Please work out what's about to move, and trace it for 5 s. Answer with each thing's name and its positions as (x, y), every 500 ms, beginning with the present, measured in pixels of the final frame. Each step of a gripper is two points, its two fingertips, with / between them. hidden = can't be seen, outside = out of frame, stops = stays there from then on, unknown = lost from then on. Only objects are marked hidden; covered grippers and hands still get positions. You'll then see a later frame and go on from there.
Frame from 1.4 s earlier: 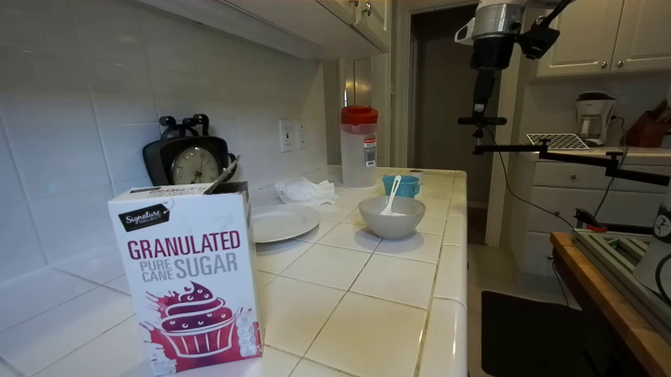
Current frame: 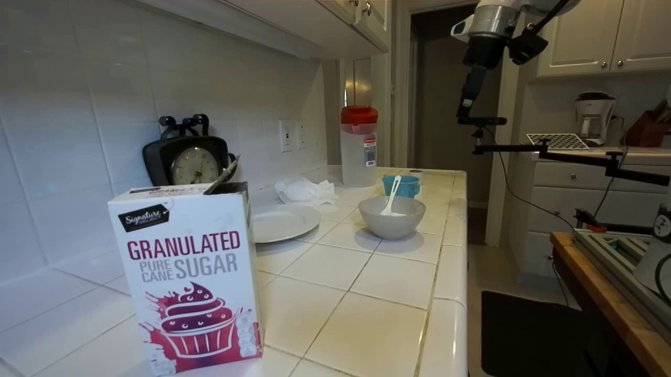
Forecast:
gripper: (459, 118)/(461, 118) (450, 118)/(457, 117) (445, 116)/(455, 109) (423, 116)/(436, 109) (422, 117)/(435, 110) (410, 115)/(422, 109) (391, 114)/(406, 108) (385, 125)/(401, 114) (394, 130)/(409, 113) (401, 136)/(413, 116) (401, 150)/(408, 129)

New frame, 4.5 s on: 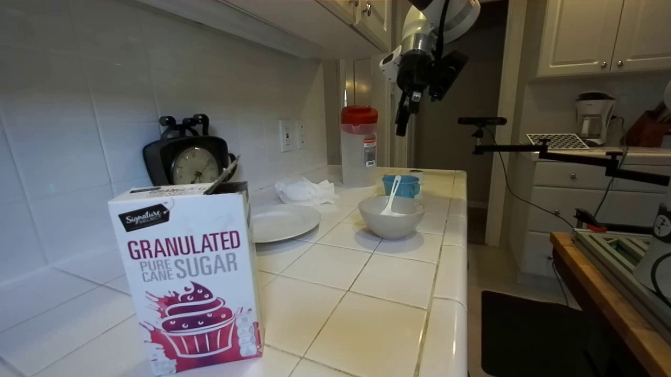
gripper: (401, 136)/(413, 116) (401, 149)/(409, 128) (398, 152)/(403, 131) (399, 155)/(403, 133) (399, 162)/(399, 137) (398, 165)/(394, 138) (405, 172)/(399, 145) (404, 174)/(397, 149) (401, 182)/(392, 159) (398, 183)/(390, 162) (395, 187)/(390, 175)

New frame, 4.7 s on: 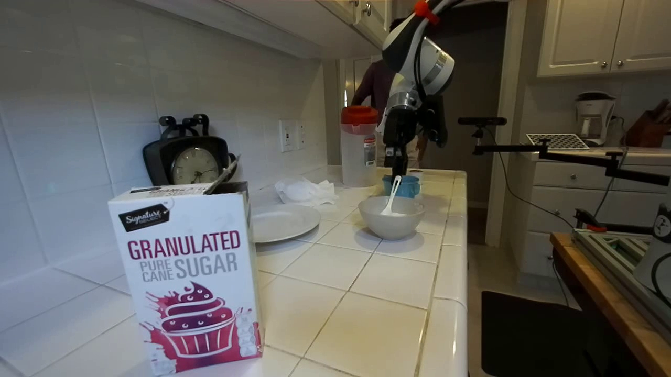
gripper: (396, 185)/(390, 169) (395, 189)/(390, 175) (396, 190)/(392, 177) (399, 192)/(394, 180) (398, 190)/(396, 184) (397, 187)/(397, 187) (399, 185)/(399, 184) (403, 177)/(402, 177) stops

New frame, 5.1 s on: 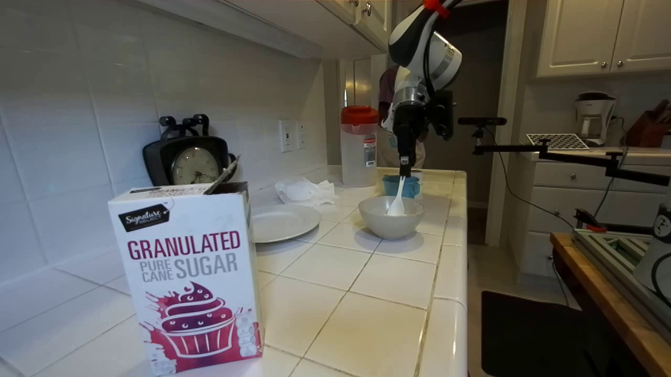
gripper: (406, 178)/(406, 177) (405, 178)/(405, 177) (403, 179)/(403, 179) (400, 180)/(400, 179) (402, 181)/(402, 181) (403, 183)/(403, 183) (404, 185)/(404, 184) (403, 188)/(403, 187) (396, 185)/(396, 185) (395, 179)/(395, 178) (393, 172)/(393, 171)

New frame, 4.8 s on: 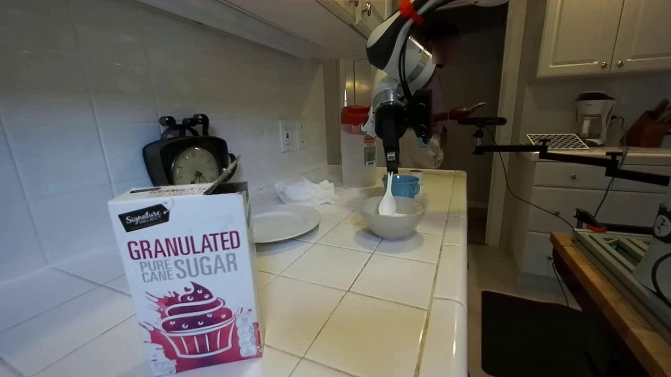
white plastic spoon: (388, 196) (387, 193) (387, 191) (386, 183) (385, 175) (385, 165) (386, 158) (386, 154) (387, 153) (389, 153) (398, 158)
gripper: (394, 174)/(394, 173) (393, 171)/(393, 170) (393, 168)/(393, 168) (393, 163)/(393, 162) (394, 156)/(394, 155) (396, 150)/(396, 149) (397, 147)/(397, 146) (398, 145)/(398, 144) (398, 147)/(398, 146) (401, 146)/(402, 145) (410, 152)/(410, 150)

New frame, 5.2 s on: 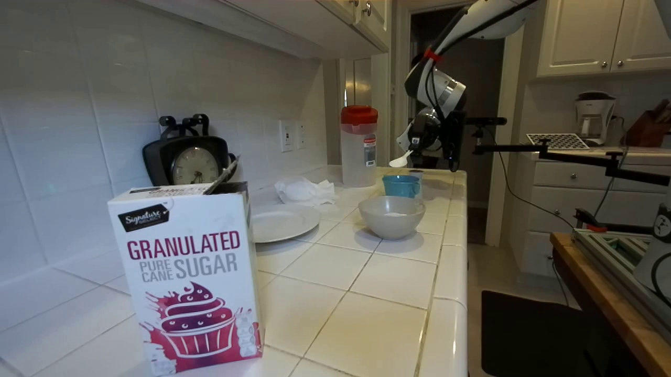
white plastic spoon: (402, 160) (411, 158) (419, 156) (424, 156) (424, 154) (423, 150) (416, 148) (408, 147) (401, 146) (401, 155) (403, 158)
gripper: (414, 154)/(414, 153) (426, 154)/(426, 153) (436, 152)/(436, 151) (443, 154)/(443, 153) (444, 151)/(444, 151) (444, 148)/(444, 148) (438, 142)/(438, 141) (430, 136)/(430, 136) (419, 143)/(419, 142) (420, 150)/(420, 150) (422, 156)/(422, 155)

